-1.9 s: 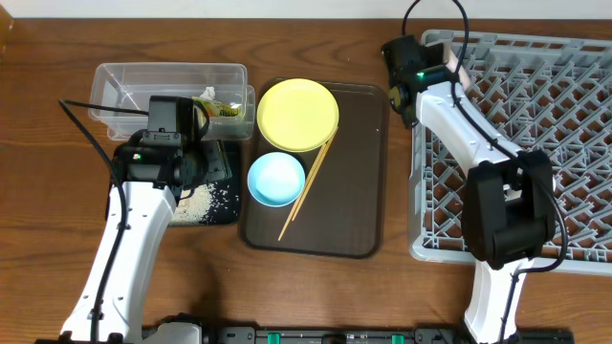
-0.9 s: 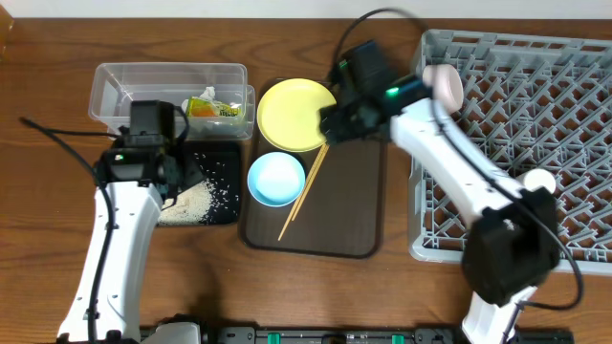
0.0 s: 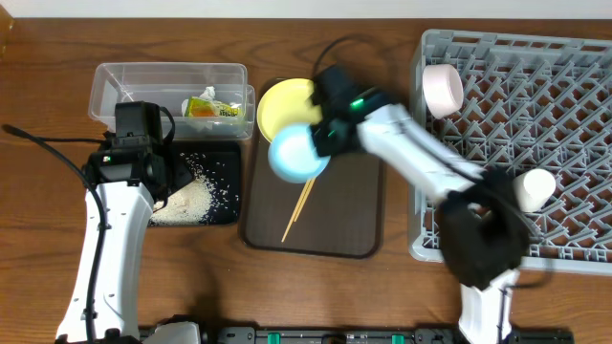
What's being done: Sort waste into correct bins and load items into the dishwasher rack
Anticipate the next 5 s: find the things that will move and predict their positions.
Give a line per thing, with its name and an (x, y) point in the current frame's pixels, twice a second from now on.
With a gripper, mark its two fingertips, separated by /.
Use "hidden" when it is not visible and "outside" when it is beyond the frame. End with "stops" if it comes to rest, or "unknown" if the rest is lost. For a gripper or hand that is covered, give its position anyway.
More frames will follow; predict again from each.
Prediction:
light blue bowl: (299, 153) (453, 31) (533, 51) (525, 61) (501, 76) hidden (491, 86) stops
wooden chopstick: (316, 174) (316, 174) (316, 174) (316, 174) (316, 174) (316, 174) (316, 174) (316, 174) (316, 174) (325, 176) (342, 174)
robot's right gripper: (326, 142)/(326, 142) (510, 27)/(510, 27) (572, 52)/(572, 52) (548, 66)/(548, 66) (491, 101)/(504, 99) (446, 77)/(492, 80) (327, 135)/(362, 131) (308, 179)/(340, 176) (311, 178)/(343, 176) (320, 182)/(348, 181) (344, 181)/(344, 181)

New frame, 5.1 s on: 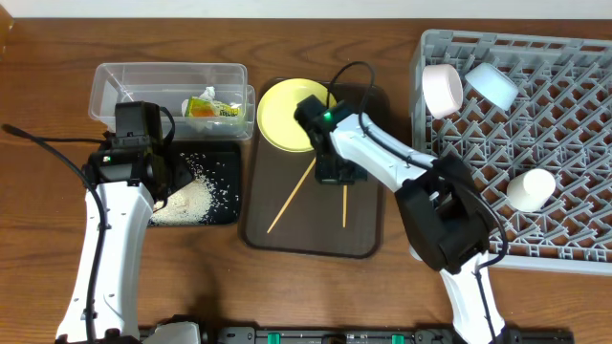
wooden chopstick: (345, 174) (356, 165) (409, 149) (453, 151) (464, 164) (461, 171) stops
wooden chopstick: (296, 188) (296, 188) (296, 188) (296, 188) (296, 188) (296, 188) (296, 188) (298, 189) (314, 196) (338, 196) (361, 187)
robot's right gripper: (347, 180)/(347, 180) (356, 177)/(356, 177) (414, 140)/(414, 140) (469, 150)/(469, 150) (453, 161)/(469, 162) (431, 116)/(461, 116) (311, 151)/(336, 144) (287, 188)/(310, 180) (306, 197)/(327, 192) (346, 183)/(346, 183) (357, 176)/(357, 176)

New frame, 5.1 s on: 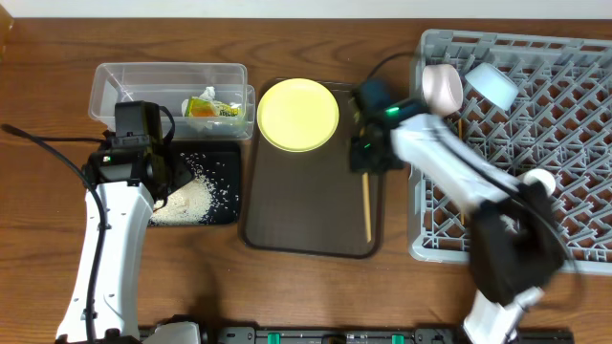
wooden chopstick: (365, 185) (442, 170) (460, 173) (448, 182) stops
yellow plate: (297, 115) (297, 115) (297, 115) (297, 115) (297, 115) (303, 120) (313, 129) (342, 136) (409, 143) (462, 150) (452, 149)
robot's right gripper: (366, 163)/(366, 163) (458, 139)/(458, 139) (465, 143)/(471, 143) (436, 100)/(458, 100) (338, 100)/(362, 94) (333, 126)/(354, 126) (345, 131)/(345, 131) (381, 110)/(381, 110) (497, 110)/(497, 110) (520, 132)/(520, 132) (494, 126)/(495, 125)

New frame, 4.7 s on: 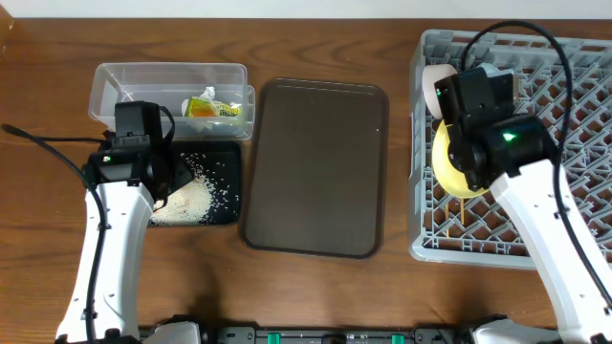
yellow plate: (463, 153) (444, 146) (437, 143) stops
robot's left gripper: (147, 192)/(175, 174) (147, 192)/(175, 174) (147, 192)/(175, 174) (167, 176)/(197, 165) (196, 199)/(227, 195) (188, 217)/(234, 215) stops
robot's right gripper: (515, 133)/(515, 133) (461, 116)/(467, 115) (430, 110)/(453, 109) (472, 106)/(522, 119) (467, 147)/(514, 161) (470, 193)/(523, 207) (466, 218)/(518, 233) (473, 206)/(526, 219) (476, 188)/(530, 196) (459, 193)/(511, 197) (457, 193)/(509, 196)

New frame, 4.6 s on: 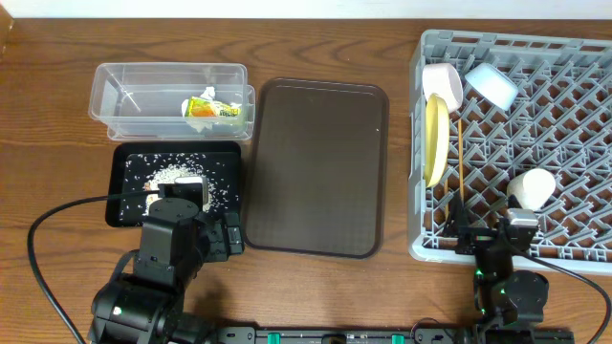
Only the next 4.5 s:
robot's left gripper: (184, 217)/(235, 214) (184, 217)/(235, 214) (184, 216)/(235, 214) (184, 219)/(234, 217) (168, 204)/(218, 198) (166, 189)/(217, 188) (179, 195)/(228, 198) stops

